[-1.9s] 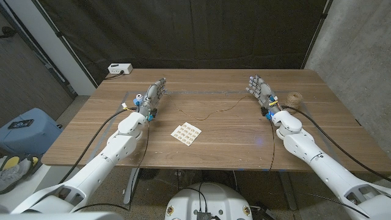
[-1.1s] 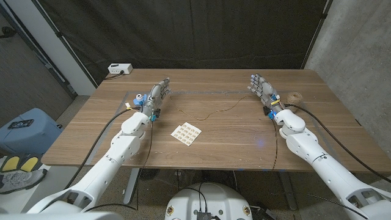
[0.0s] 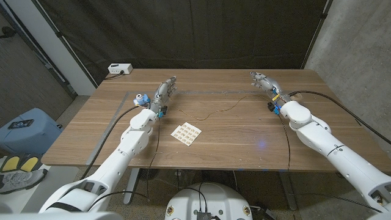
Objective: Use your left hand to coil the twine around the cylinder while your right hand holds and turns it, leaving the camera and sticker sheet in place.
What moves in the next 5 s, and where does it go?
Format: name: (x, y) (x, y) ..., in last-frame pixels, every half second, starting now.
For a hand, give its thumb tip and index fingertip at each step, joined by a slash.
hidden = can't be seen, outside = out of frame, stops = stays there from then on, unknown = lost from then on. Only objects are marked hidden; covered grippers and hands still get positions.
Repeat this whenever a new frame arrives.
left robot hand: (167, 84)/(175, 76) (169, 84)/(177, 77) (170, 84)/(178, 77) (171, 84)/(180, 78) (171, 84)/(181, 78) (172, 85)/(181, 78) (172, 85)/(182, 78) (173, 85)/(182, 79) stops
right robot hand: (252, 84)/(251, 73) (251, 82)/(248, 72) (249, 82)/(248, 73) (248, 83)/(248, 75) (249, 86)/(249, 76) (251, 89)/(249, 77) (253, 92)/(251, 78) (258, 94)/(255, 80) (263, 97)/(259, 82) (268, 100)/(264, 84) (273, 102)/(268, 87)

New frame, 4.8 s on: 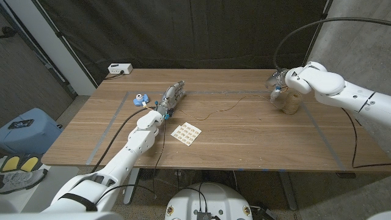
left robot hand: (175, 87)/(184, 81) (175, 87)/(185, 81) (176, 88)/(185, 82) (177, 89)/(186, 84) (176, 88)/(186, 82) (175, 84)/(185, 76) (174, 82)/(184, 74) stops
right robot hand: (271, 101)/(267, 86) (275, 102)/(270, 88) (278, 103)/(274, 89) (281, 104)/(278, 89) (281, 104)/(282, 91) (281, 105)/(285, 92) (282, 106)/(288, 94) (283, 107)/(291, 96) (285, 108)/(294, 97) (288, 108)/(297, 98) (290, 109)/(298, 100)

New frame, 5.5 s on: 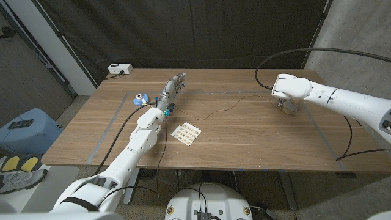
brown twine spool: (292, 103) (291, 103) (292, 103) (292, 103) (291, 101) (289, 100) (288, 98) (285, 95) (282, 92) (279, 89) (275, 87)
left robot hand: (174, 81)/(185, 73) (175, 81)/(186, 73) (176, 81)/(187, 73) (176, 80)/(189, 73) (177, 80)/(189, 72) (178, 79)/(190, 72) (178, 79)/(191, 71) (179, 78)/(191, 70) (179, 77)/(192, 69) stops
right robot hand: (290, 111)/(298, 102) (291, 111)/(297, 103) (292, 111)/(296, 102) (293, 111)/(295, 101) (290, 109)/(292, 98) (287, 107)/(289, 95) (284, 105)/(285, 92) (280, 103)/(282, 89) (277, 100)/(278, 86) (274, 97)/(274, 82) (271, 95)/(270, 80)

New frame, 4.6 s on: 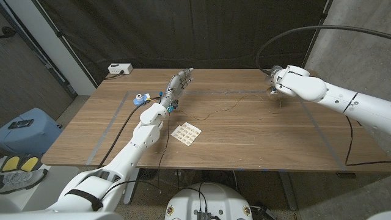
brown twine spool: (278, 88) (274, 87) (269, 85) (266, 83) (262, 81) (259, 80) (257, 79) (255, 76) (254, 73) (251, 71) (248, 69)
left robot hand: (180, 76)/(193, 68) (180, 76)/(194, 67) (180, 75)/(193, 67) (180, 74)/(194, 66) (181, 74)/(195, 66) (182, 73)/(197, 65) (183, 72)/(198, 64) (185, 72)/(200, 64) (188, 72)/(202, 64) stops
right robot hand: (273, 97)/(274, 82) (270, 94)/(269, 80) (267, 92)/(264, 78) (264, 90)/(260, 75) (261, 88)/(257, 73) (259, 87)/(254, 72) (257, 86)/(253, 70) (256, 82)/(252, 68) (255, 80)/(250, 65) (252, 78)/(248, 63) (249, 76)/(245, 60)

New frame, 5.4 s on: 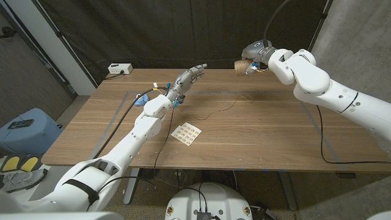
brown twine spool: (246, 67) (243, 65) (239, 63) (236, 60) (233, 56) (229, 53) (223, 51) (220, 49) stops
left robot hand: (192, 72)/(206, 65) (193, 72)/(207, 65) (194, 73)/(208, 66) (195, 73)/(209, 66) (197, 74)/(210, 67) (200, 74)/(212, 67) (204, 75)/(214, 68) (210, 76)/(217, 70) (216, 76)/(220, 72) (221, 77)/(224, 74) (225, 78)/(229, 76)
right robot hand: (246, 75)/(243, 59) (242, 72)/(240, 56) (239, 70)/(237, 53) (235, 68)/(235, 50) (231, 65)/(232, 46) (227, 63)/(228, 43) (222, 61)/(223, 40) (219, 60)/(220, 39) (218, 58)/(219, 37) stops

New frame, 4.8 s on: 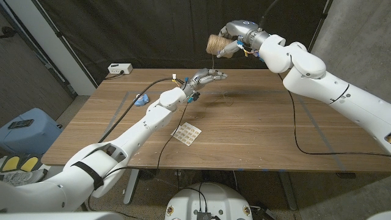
brown twine spool: (219, 46) (220, 46) (221, 46) (224, 46) (228, 47) (230, 49) (231, 51) (233, 53) (234, 55) (237, 58) (238, 62)
left robot hand: (224, 78)/(227, 76) (227, 79)/(230, 76) (231, 81)/(235, 79) (234, 82)/(238, 81) (235, 83)/(240, 81) (237, 82)/(242, 81) (239, 81)/(244, 80) (241, 81)/(246, 80) (242, 79)/(247, 77) (245, 77)/(248, 76) (245, 75)/(250, 73)
right robot hand: (218, 56)/(219, 36) (218, 56)/(220, 36) (219, 55)/(221, 36) (221, 54)/(224, 35) (225, 55)/(228, 36) (226, 57)/(230, 38) (227, 59)/(231, 41) (229, 61)/(233, 43) (231, 62)/(235, 45) (233, 65)/(237, 49) (235, 69)/(239, 53)

